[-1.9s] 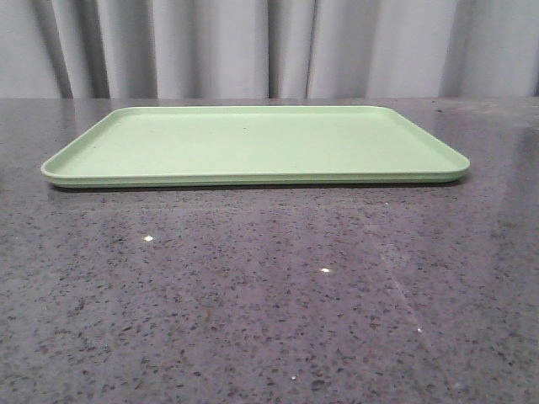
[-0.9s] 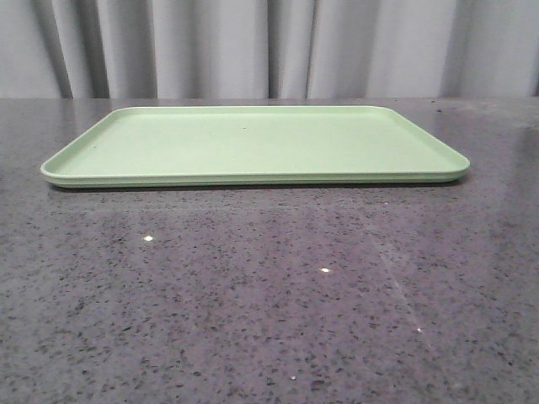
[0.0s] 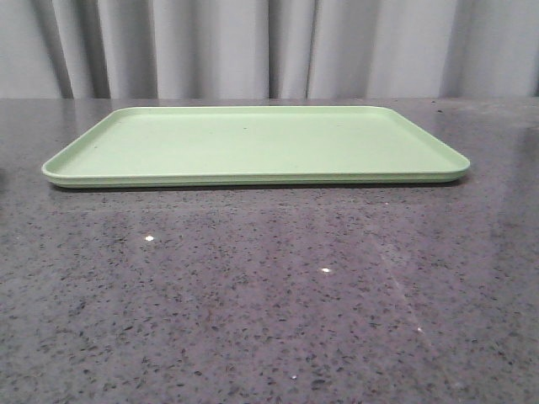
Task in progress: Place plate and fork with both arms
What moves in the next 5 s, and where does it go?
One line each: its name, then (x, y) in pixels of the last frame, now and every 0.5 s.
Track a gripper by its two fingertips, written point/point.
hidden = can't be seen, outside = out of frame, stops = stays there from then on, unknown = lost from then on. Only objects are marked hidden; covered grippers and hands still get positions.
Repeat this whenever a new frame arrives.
pale pink plate: hidden hidden (0, 72) (54, 72) (175, 88) (236, 107) (242, 122) (248, 136) stops
yellow fork: hidden hidden hidden (119, 77) (204, 90) (264, 107) (269, 121) (273, 134) stops
light blue spoon: hidden hidden hidden (77, 71) (165, 85) (227, 104) (233, 119) (238, 132) stops
robot's left gripper: outside outside outside outside (80, 67)/(83, 66) (149, 114)/(151, 112) (150, 121)/(157, 117) (139, 119)/(162, 106) (77, 48)/(105, 38) outside outside

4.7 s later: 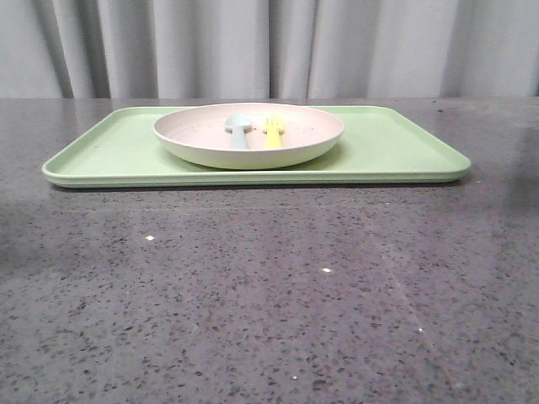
yellow fork: (274, 134) (274, 134) (274, 134) (274, 134) (274, 134) (276, 135) (278, 134) (302, 99) (348, 90) (392, 121) (391, 143)
robot's right gripper: outside outside (277, 24)/(320, 31) (256, 96)/(299, 98) (256, 128)/(298, 128) (258, 137)/(294, 136) (268, 136)/(284, 136) (276, 92)/(292, 92) (353, 46)/(368, 47) (377, 116)/(393, 116) (374, 137)/(392, 137)

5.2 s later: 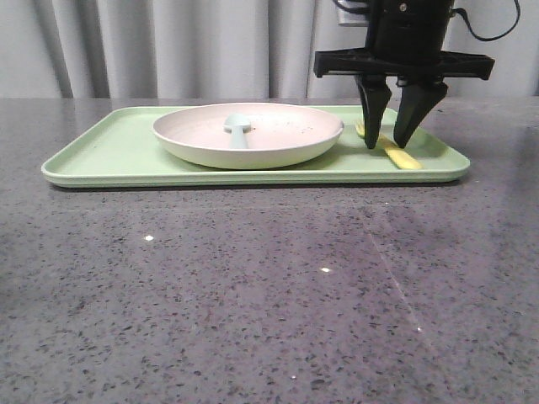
robot's right gripper: (370, 137)/(396, 138) (381, 73)/(409, 76) (455, 48)/(488, 54) outside outside outside stops

